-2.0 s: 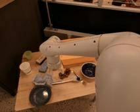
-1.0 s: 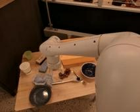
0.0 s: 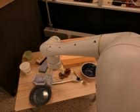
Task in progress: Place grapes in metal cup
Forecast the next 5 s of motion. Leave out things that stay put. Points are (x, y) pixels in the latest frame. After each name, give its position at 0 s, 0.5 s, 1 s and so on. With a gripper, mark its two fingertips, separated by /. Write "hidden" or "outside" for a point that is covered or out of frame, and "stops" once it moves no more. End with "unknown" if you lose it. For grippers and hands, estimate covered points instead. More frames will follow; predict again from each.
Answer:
bunch of dark red grapes: (65, 74) (65, 74) (65, 74) (65, 74) (65, 74) (65, 74) (65, 74) (64, 71) (62, 67) (59, 61) (56, 54)
robot's right gripper: (50, 73)/(63, 72) (53, 65)/(66, 65) (57, 66)/(69, 67) (58, 70)/(70, 71) (58, 72)/(69, 74) (58, 73)/(69, 75) (59, 74)/(65, 75) (61, 73)/(62, 73) (60, 70)/(61, 70) (59, 64)/(60, 65) (55, 54)/(56, 54)

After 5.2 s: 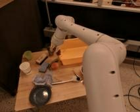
bunch of dark red grapes: (55, 52) (51, 45) (51, 44) (51, 43) (50, 43) (50, 43) (50, 44) (50, 45) (50, 45) (51, 45) (52, 45)
robot's right gripper: (53, 51)/(54, 51) (50, 47)/(50, 47) (50, 45)/(51, 46) (49, 45)/(49, 45) (48, 44)/(49, 44) (48, 44)/(49, 44) (48, 43)/(49, 43) (48, 43)/(49, 43) (49, 43)/(50, 43) (50, 42)/(51, 42) (50, 42)/(51, 42)

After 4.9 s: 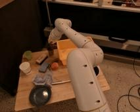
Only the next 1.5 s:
robot's right gripper: (50, 42)/(51, 42) (50, 42)/(51, 42) (46, 41)/(53, 43) (44, 41)/(56, 43)

